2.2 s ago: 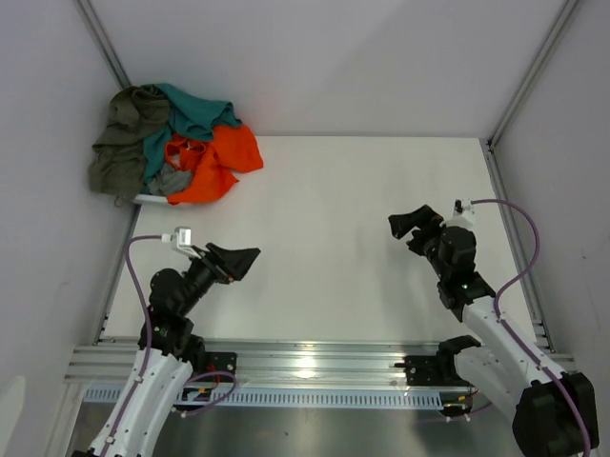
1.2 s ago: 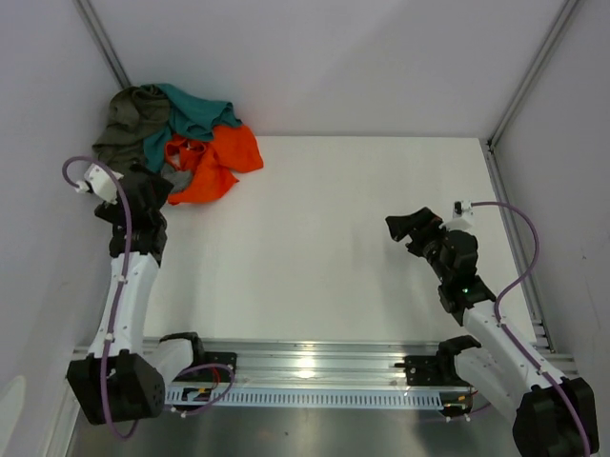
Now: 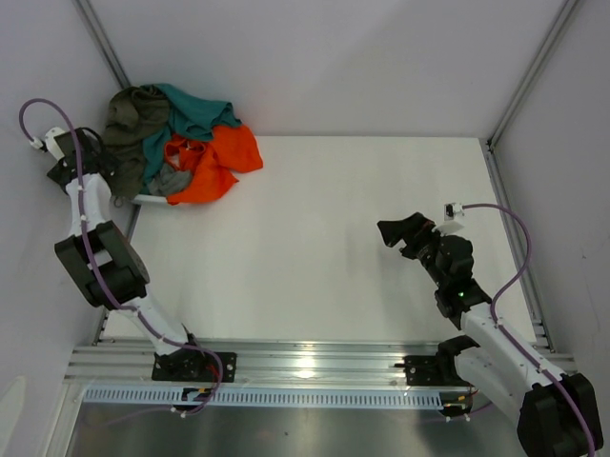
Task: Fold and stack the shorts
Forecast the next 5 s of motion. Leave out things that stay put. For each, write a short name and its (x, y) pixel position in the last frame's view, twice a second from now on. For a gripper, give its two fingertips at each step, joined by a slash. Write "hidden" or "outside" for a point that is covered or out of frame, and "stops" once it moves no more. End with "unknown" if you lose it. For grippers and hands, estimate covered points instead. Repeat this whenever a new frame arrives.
olive green shorts: (127, 141) (127, 141) (134, 139) (226, 174) (313, 209) (308, 212) (307, 215) (304, 216) (300, 215) (297, 213) (291, 211)
robot's left gripper: (87, 190)/(109, 167) (98, 178)/(106, 169) (123, 167)/(123, 167) (242, 72)/(242, 72) (297, 155)/(297, 155) (281, 173)/(281, 173) (291, 181)/(291, 181) (291, 184)/(291, 184) (293, 170)/(293, 170) (297, 163)/(297, 163) (274, 158)/(274, 158)
robot's right gripper: (380, 222)/(400, 231) (379, 222)/(399, 230) (380, 222)/(400, 230) (383, 222)/(405, 230) (390, 220)/(413, 227) (320, 269)/(344, 251) (283, 268)/(312, 250) (311, 251)/(324, 246) (338, 243)/(357, 239) (327, 250)/(337, 247) (340, 241)/(340, 241)

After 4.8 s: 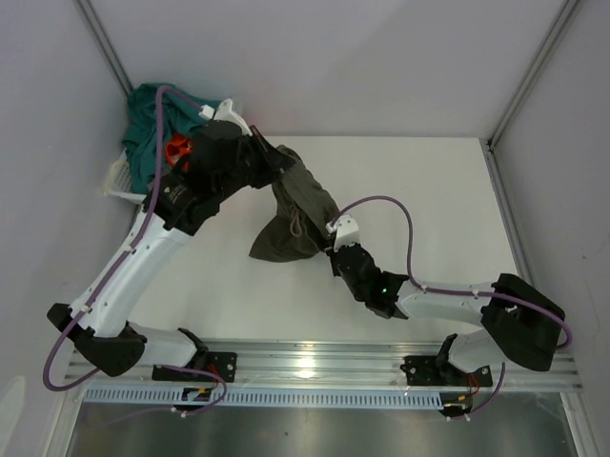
olive green shorts: (295, 211) (283, 213) (262, 243) (334, 209) (354, 116) (345, 197) (338, 231) (335, 239) (335, 238) (335, 234) (329, 227)
robot's left gripper: (292, 160)/(292, 160) (238, 155)/(238, 155) (184, 187)/(184, 187) (275, 122)/(275, 122) (288, 102)/(288, 102) (285, 209)/(285, 209) (251, 214)/(266, 200) (229, 228)/(251, 216) (234, 252)/(259, 242) (244, 276)/(262, 267) (253, 290)/(268, 277)
robot's right gripper: (334, 246)/(334, 246) (357, 218)/(357, 218) (365, 233)/(365, 233) (415, 135)/(415, 135) (438, 103)/(438, 103) (384, 246)/(384, 246) (355, 295)/(355, 295) (338, 308)/(363, 293) (336, 305)/(359, 297) (333, 290)/(347, 288) (326, 283)/(340, 282)

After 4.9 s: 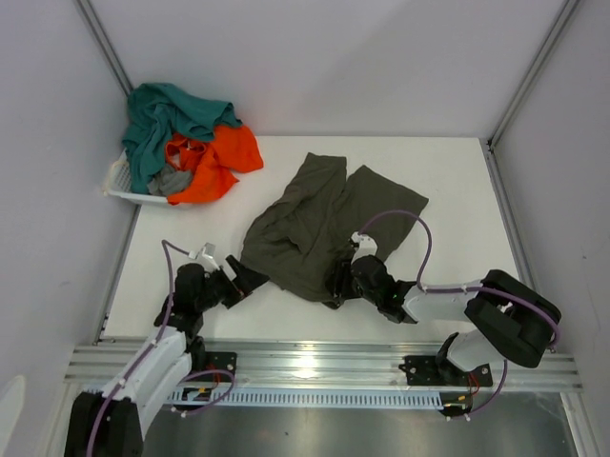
olive green shorts: (329, 227) (330, 228) (331, 229) (332, 230) (332, 230) (333, 232) (330, 235) (325, 240) stops
robot's left gripper: (252, 290)/(267, 278) (263, 278)/(277, 266) (268, 268)/(279, 256) (264, 262)/(277, 251) (263, 259)/(277, 247) (256, 246)/(270, 231) (228, 245)/(246, 226) (216, 238)/(236, 221) (245, 263)/(269, 256) (262, 292)/(295, 296) (273, 283)/(306, 290)
robot's right gripper: (326, 283)/(340, 282) (324, 288)/(341, 285) (328, 309)/(351, 299) (326, 307)/(348, 293) (337, 297)/(337, 297) (336, 307)/(336, 307) (335, 311)/(335, 311) (303, 325)/(312, 317) (340, 243)/(362, 240) (387, 233)/(403, 240) (394, 224)/(411, 232)

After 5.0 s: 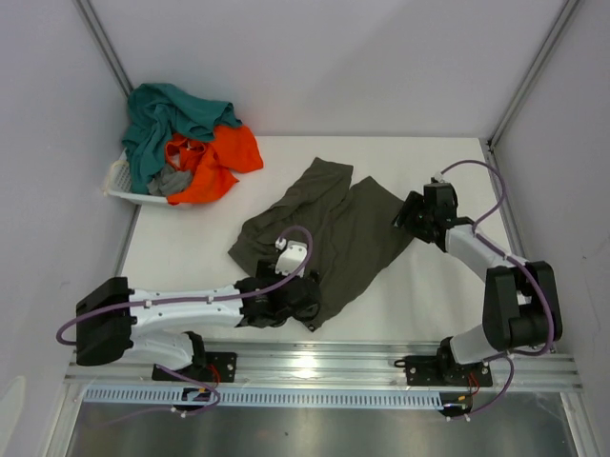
olive green shorts: (323, 241) (323, 241) (325, 242) (329, 246) (344, 261) (350, 267) stops
robot's left gripper: (272, 282)/(306, 289) (301, 283)/(331, 296) (306, 294)/(335, 310) (312, 304)/(339, 320) (337, 323)/(362, 343) (321, 304)/(351, 324) (255, 266)/(288, 267) (246, 271)/(278, 267) (242, 266)/(273, 261) stops
robot's right gripper: (394, 222)/(411, 231) (403, 224)/(416, 231) (409, 223)/(424, 231) (420, 229)/(425, 231) (442, 243)/(442, 243) (448, 214)/(460, 222) (379, 191)/(394, 198) (350, 189)/(362, 195) (353, 190)/(364, 195) stops

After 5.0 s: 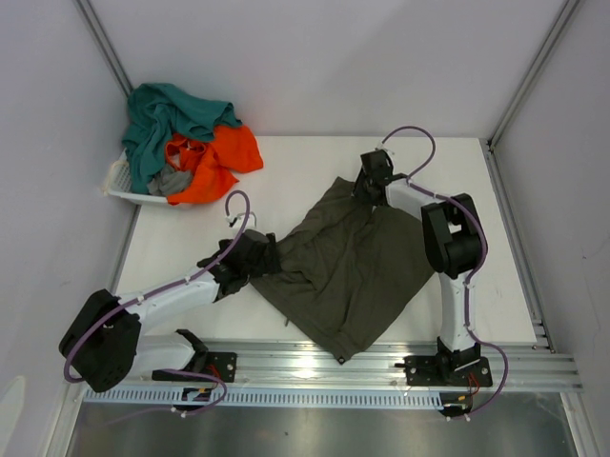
olive green shorts: (350, 267) (349, 265) (342, 255) stops
robot's left gripper: (244, 264)/(275, 259) (245, 262)/(276, 259) (241, 259)/(272, 255) (239, 259)/(270, 254) (265, 273)/(296, 277) (304, 317)/(334, 336) (305, 325)/(334, 347) (304, 326)/(333, 349) (312, 331)/(338, 356) (332, 338)/(356, 366) (336, 337)/(353, 357)
robot's right gripper: (355, 195)/(364, 199) (354, 193)/(354, 193) (305, 137)/(311, 141) (301, 137)/(321, 148) (375, 160)/(401, 172) (453, 232)/(472, 249) (445, 247)/(457, 259) (450, 236)/(460, 246) (455, 236)/(455, 236) stops

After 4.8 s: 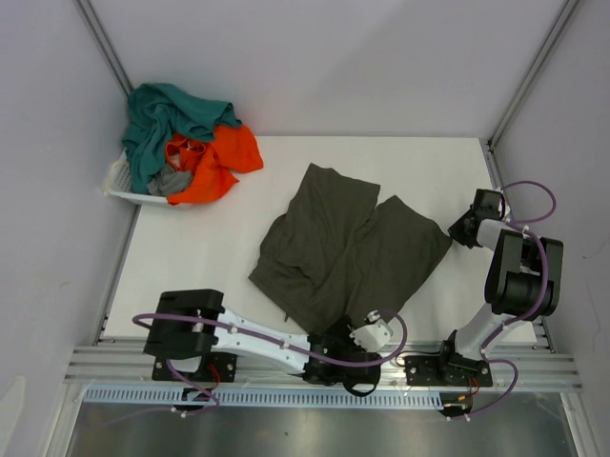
olive green shorts: (344, 258) (344, 258) (348, 261) (365, 274) (365, 268) (357, 259) (354, 256) (350, 256) stops
robot's left gripper: (337, 338)/(357, 363) (340, 344)/(340, 344) (342, 350)/(342, 350) (361, 376)/(361, 376) (333, 333)/(333, 333) (300, 314)/(300, 314) (288, 304)/(288, 304) (286, 309)/(286, 309) (261, 302)/(289, 306) (258, 297)/(287, 300) (264, 294)/(291, 297)
robot's right gripper: (453, 235)/(453, 235) (454, 235)/(454, 235) (463, 238)/(463, 238) (496, 236)/(496, 236) (485, 198)/(485, 198) (429, 166)/(429, 166) (401, 156)/(401, 156) (387, 158)/(387, 158) (367, 137)/(392, 147) (372, 143)/(391, 149) (359, 176)/(377, 179)

